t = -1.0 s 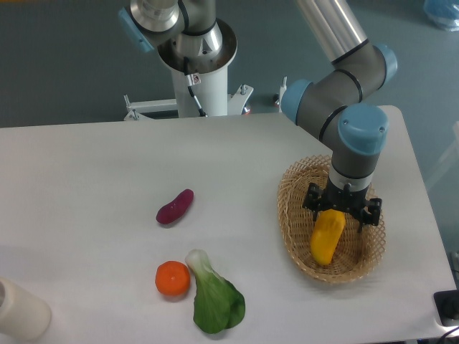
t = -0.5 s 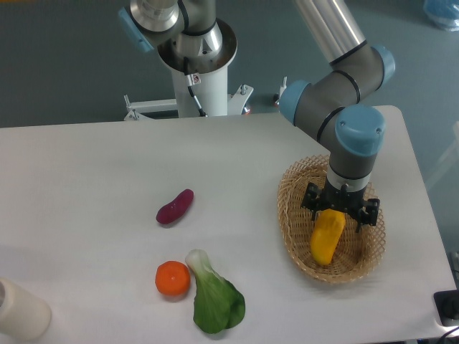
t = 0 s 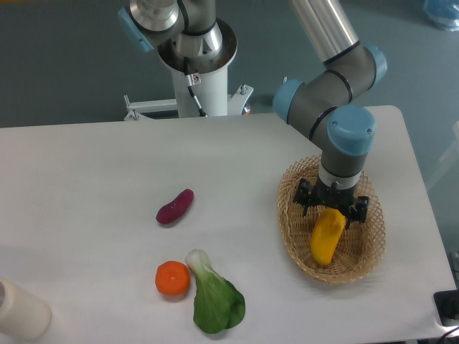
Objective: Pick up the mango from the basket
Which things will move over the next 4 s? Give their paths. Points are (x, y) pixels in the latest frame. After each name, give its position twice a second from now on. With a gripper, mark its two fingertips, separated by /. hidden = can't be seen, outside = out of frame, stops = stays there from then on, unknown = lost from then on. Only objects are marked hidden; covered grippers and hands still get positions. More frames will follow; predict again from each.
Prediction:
yellow mango: (327, 236) (327, 236) (327, 237) (328, 236) (337, 228) (324, 208) (310, 194) (305, 194) (305, 194)
gripper: (347, 225)/(309, 213) (349, 230)/(310, 218) (348, 231)/(311, 219) (341, 231)/(324, 226) (352, 225)/(334, 221) (340, 198)/(321, 192) (324, 188)/(304, 181) stops

